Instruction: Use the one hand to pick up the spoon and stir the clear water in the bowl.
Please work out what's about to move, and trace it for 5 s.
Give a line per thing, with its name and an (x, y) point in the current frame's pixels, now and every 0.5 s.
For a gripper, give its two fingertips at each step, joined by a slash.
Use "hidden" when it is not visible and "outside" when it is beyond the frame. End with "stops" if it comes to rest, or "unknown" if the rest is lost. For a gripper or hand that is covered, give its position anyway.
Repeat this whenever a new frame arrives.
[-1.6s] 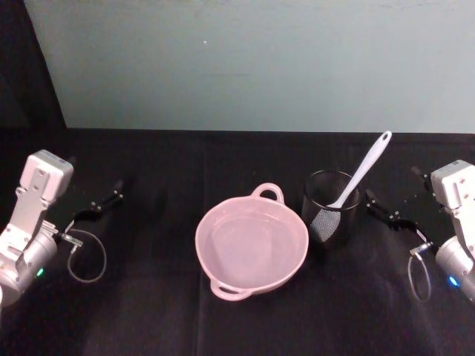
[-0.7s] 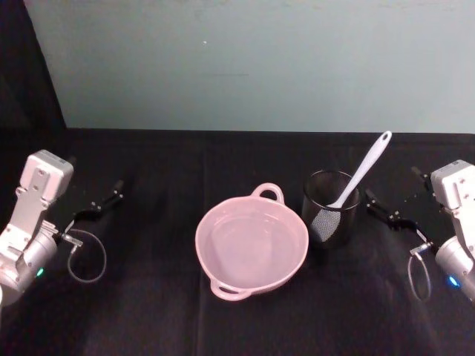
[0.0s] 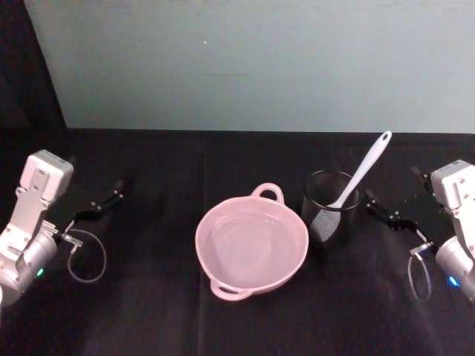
white silicone spatula: (349, 191) (349, 191) (349, 191) (349, 191) (349, 191) (349, 191) (348, 191) (346, 182) (349, 143) (336, 136) (319, 139)
robot's right gripper: (370, 196)/(413, 174) (383, 203)/(428, 185) (380, 178)/(419, 178) (362, 154)/(383, 170) (355, 140)/(372, 156) (357, 142)/(376, 150) (365, 146)/(375, 151) (368, 141)/(372, 141) (361, 97)/(366, 95) (356, 79)/(361, 76) (356, 79)/(361, 76)

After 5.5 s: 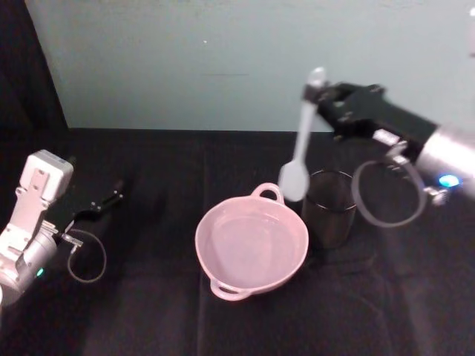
white silicone spatula: (302, 142) (241, 205) (230, 220) (258, 191) (251, 210) (229, 207) (239, 204) (258, 203) (239, 204) (253, 197) (262, 201)
robot's right gripper: (303, 97)/(308, 93) (237, 169)/(241, 164) (224, 184)/(228, 179) (256, 154)/(260, 150) (254, 175)/(258, 170) (221, 170)/(226, 165) (260, 156)/(264, 152) (267, 163)/(272, 159) (226, 174)/(231, 170) (253, 161)/(258, 156) (269, 163)/(274, 158)

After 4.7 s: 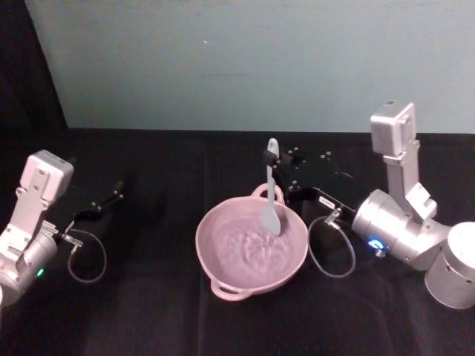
white silicone spatula: (271, 192) (257, 206) (222, 208) (239, 207) (255, 206) (226, 208) (261, 194) (262, 205) (227, 208) (260, 189) (263, 204)
robot's right gripper: (268, 158)/(273, 154) (254, 171)/(259, 166) (219, 171)/(224, 167) (263, 154)/(268, 150) (251, 171)/(256, 167) (229, 168)/(233, 164) (262, 157)/(267, 153) (251, 173)/(257, 168) (223, 172)/(228, 167) (265, 150)/(270, 147) (257, 169)/(262, 165)

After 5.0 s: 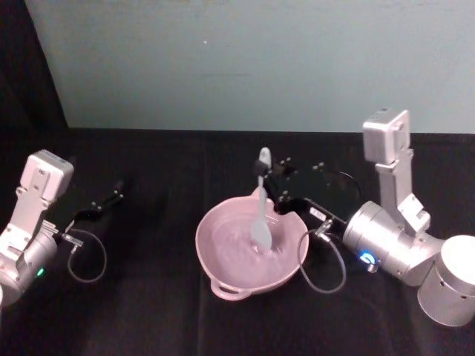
white silicone spatula: (263, 204) (227, 209) (247, 194) (238, 200) (229, 206) (239, 201) (257, 196) (240, 219) (229, 194) (270, 125) (304, 131)
robot's right gripper: (257, 169)/(262, 165) (225, 171)/(230, 166) (249, 156)/(254, 153) (271, 154)/(277, 150) (230, 174)/(234, 169) (229, 163)/(234, 159) (261, 155)/(266, 151) (225, 186)/(229, 181) (223, 155)/(228, 150) (269, 78)/(274, 73) (321, 59)/(326, 55)

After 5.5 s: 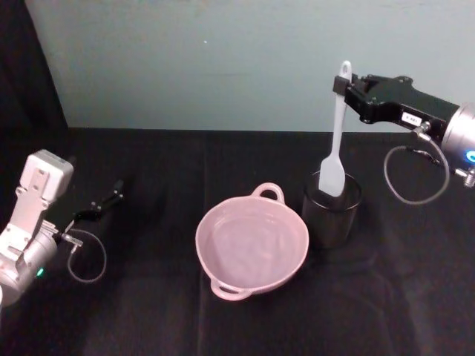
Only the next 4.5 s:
white silicone spatula: (337, 136) (337, 154) (338, 172) (340, 181) (344, 183) stops
robot's right gripper: (338, 88)/(343, 85) (349, 113)/(353, 111) (349, 129)/(353, 128) (354, 135)/(358, 134) (360, 138)/(366, 138) (357, 150)/(375, 152) (358, 167)/(388, 161) (385, 172)/(425, 161) (372, 198)/(410, 184) (372, 197)/(410, 184)

